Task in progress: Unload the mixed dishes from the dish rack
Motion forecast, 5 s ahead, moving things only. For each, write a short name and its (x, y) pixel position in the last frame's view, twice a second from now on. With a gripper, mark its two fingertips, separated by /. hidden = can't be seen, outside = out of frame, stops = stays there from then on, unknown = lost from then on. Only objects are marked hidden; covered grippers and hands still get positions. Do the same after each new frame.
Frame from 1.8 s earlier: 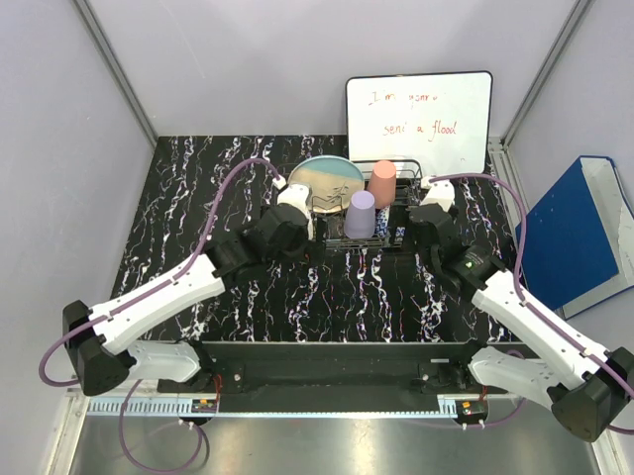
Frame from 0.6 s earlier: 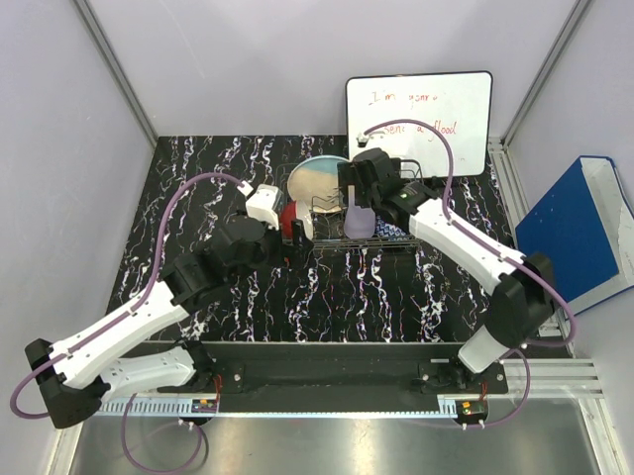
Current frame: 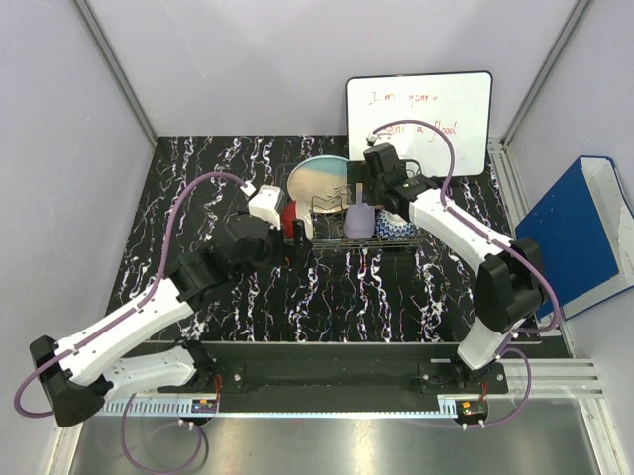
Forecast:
purple cup: (360, 215) (360, 215) (363, 204) (359, 191) (340, 197) (327, 199) (275, 191) hidden hidden (168, 194) (168, 194)
robot's left gripper: (276, 236)/(310, 244) (275, 236)/(310, 244) (275, 236)/(310, 243) (255, 210)/(281, 208) (301, 207)/(310, 213) (307, 206)/(314, 211) (306, 211)/(306, 211) (191, 132)/(192, 131) (164, 194)/(165, 194) (173, 190)/(174, 189) (167, 196)/(180, 185)
robot's right gripper: (352, 195)/(384, 193) (348, 202)/(376, 201) (354, 206)/(377, 205) (386, 173)/(400, 180) (366, 181)/(365, 186) (346, 189)/(345, 191) (334, 199)/(338, 203) (367, 203)/(387, 214) (387, 223)/(413, 232) (379, 231)/(406, 240) (379, 231)/(406, 240)

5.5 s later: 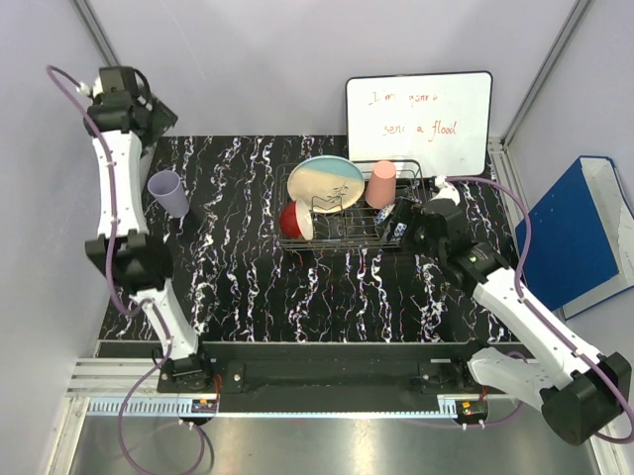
salmon pink cup: (381, 185) (381, 185) (382, 185) (383, 185) (388, 179) (387, 181) (370, 192) (338, 204) (312, 210) (210, 187) hidden
robot's left gripper: (148, 150)/(171, 126) (270, 197)/(302, 192) (237, 215)/(270, 211) (248, 225)/(280, 222) (248, 227)/(280, 224) (258, 221)/(289, 218) (298, 207)/(306, 202) (314, 211)/(317, 210) (317, 212)/(317, 212) (216, 160)/(218, 159) (166, 155)/(167, 154)
robot's right gripper: (378, 227)/(407, 237) (366, 180)/(399, 185) (369, 163)/(401, 167) (376, 172)/(407, 176) (378, 178)/(399, 181) (406, 150)/(429, 158) (370, 203)/(374, 211) (353, 199)/(352, 204) (329, 206)/(330, 211) (351, 196)/(370, 204) (362, 220)/(386, 228)

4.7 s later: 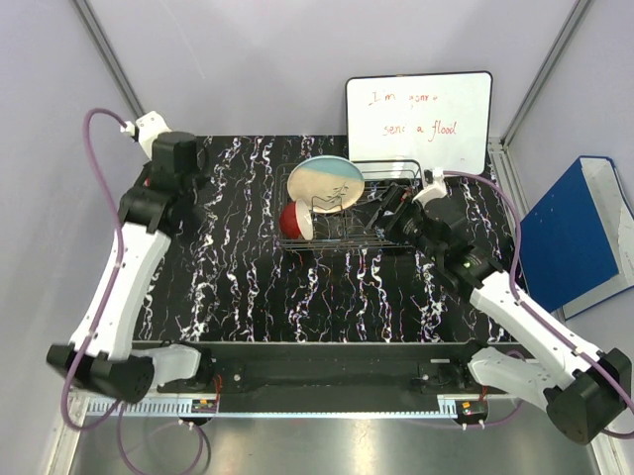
salmon pink cup: (161, 175) hidden (164, 182) (168, 187) stops
robot's left gripper: (188, 173)/(190, 172) (164, 149)/(166, 147) (164, 165)/(166, 164) (167, 166)/(175, 159) (158, 147)/(171, 133) (270, 194)/(288, 190) (260, 202)/(291, 200) (257, 210)/(287, 206) (236, 213)/(267, 207) (236, 223)/(267, 216) (236, 225)/(267, 219)
robot's right gripper: (352, 208)/(374, 218) (367, 222)/(391, 230) (363, 230)/(389, 237) (361, 232)/(388, 238) (363, 232)/(391, 238) (371, 212)/(404, 216) (352, 184)/(385, 189) (333, 210)/(362, 211) (293, 221)/(316, 220) (284, 222)/(304, 221) (291, 227)/(294, 226)

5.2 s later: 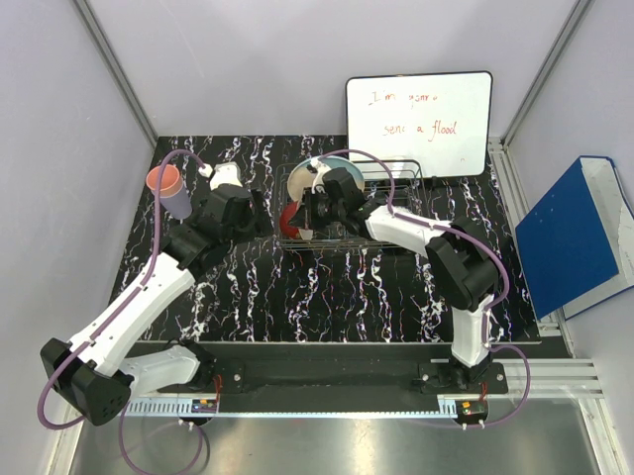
red bowl with cream interior: (296, 220) (334, 215) (358, 214) (355, 239) (353, 279) (347, 306) (345, 308) (342, 307) (338, 308) (324, 299) (284, 254)
cream and blue plate: (326, 184) (353, 188) stops
wire dish rack: (351, 208) (382, 209) stops
robot's left gripper: (236, 225)/(268, 219) (237, 225)/(268, 219) (242, 225)/(272, 220) (255, 222)/(285, 221) (277, 215)/(302, 225) (296, 250)/(316, 266) (308, 283)/(326, 300) (319, 296)/(328, 304) (325, 294)/(325, 294) (315, 288)/(315, 288) (262, 252)/(262, 252)
robot's right gripper: (292, 224)/(292, 224) (324, 215)/(324, 215) (344, 216)/(344, 216) (345, 268)/(345, 268) (343, 315)/(343, 315) (347, 334)/(347, 334) (344, 334)/(344, 334) (342, 333)/(342, 333) (334, 333)/(334, 333) (335, 337)/(338, 295) (336, 305)/(361, 268)

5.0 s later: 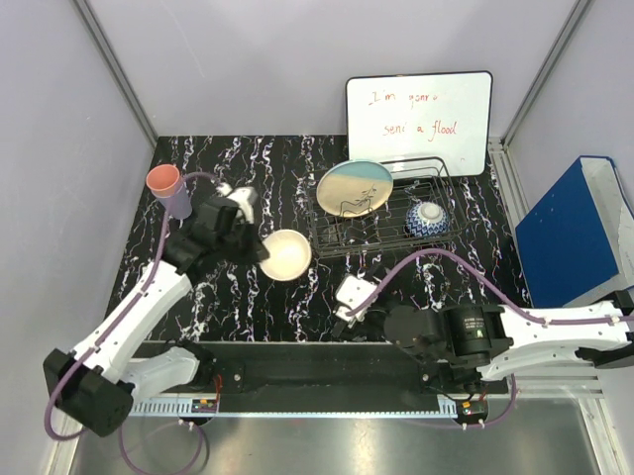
red bowl with cream interior: (285, 254) (236, 239) (193, 237) (177, 241) (173, 242) stops
robot's left gripper: (268, 254)/(268, 254) (220, 246)/(220, 246) (181, 253)/(181, 253) (164, 259)/(164, 259) (156, 261)/(163, 243) (169, 222)/(183, 195) (264, 224)/(292, 210) (276, 223)/(303, 211) (291, 210)/(313, 201) (305, 209)/(309, 208) (301, 199)/(301, 199)
robot's right gripper: (336, 307)/(359, 269) (320, 299)/(351, 268) (326, 297)/(358, 268) (331, 295)/(364, 268) (332, 292)/(365, 266) (335, 266)/(371, 246) (396, 166)/(432, 174) (431, 177)/(464, 188) (433, 182)/(464, 195) (432, 165)/(462, 183) (428, 175)/(458, 192)

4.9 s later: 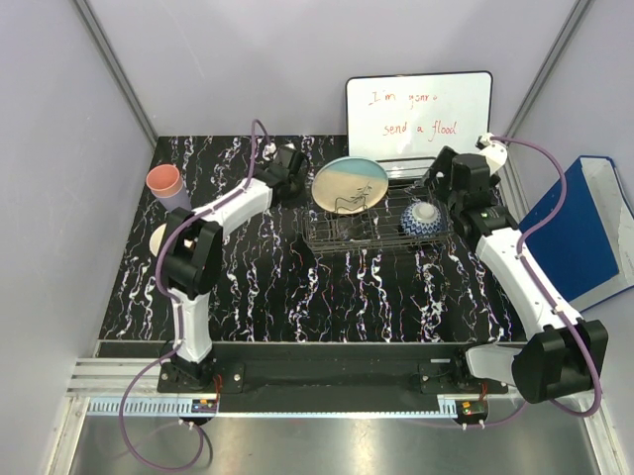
cream and blue plate: (350, 185) (347, 180) (347, 180) (347, 180) (347, 180) (354, 180) (355, 181) (350, 176) (347, 158) (318, 156) (301, 179)
robot's left gripper: (304, 203)/(304, 203) (288, 192)/(304, 186) (279, 168)/(301, 163) (309, 162)/(321, 183) (327, 146)/(335, 168) (340, 165)/(340, 165) (340, 166)/(341, 169) (335, 161)/(336, 163) (331, 151)/(333, 154) (268, 75)/(272, 76) (266, 173)/(267, 172)
robot's right gripper: (428, 173)/(458, 190) (427, 179)/(458, 195) (424, 179)/(454, 195) (409, 189)/(439, 203) (402, 209)/(432, 223) (396, 220)/(425, 233) (394, 220)/(422, 232) (393, 220)/(421, 232) (394, 218)/(423, 230) (399, 207)/(427, 219) (378, 195)/(398, 202)

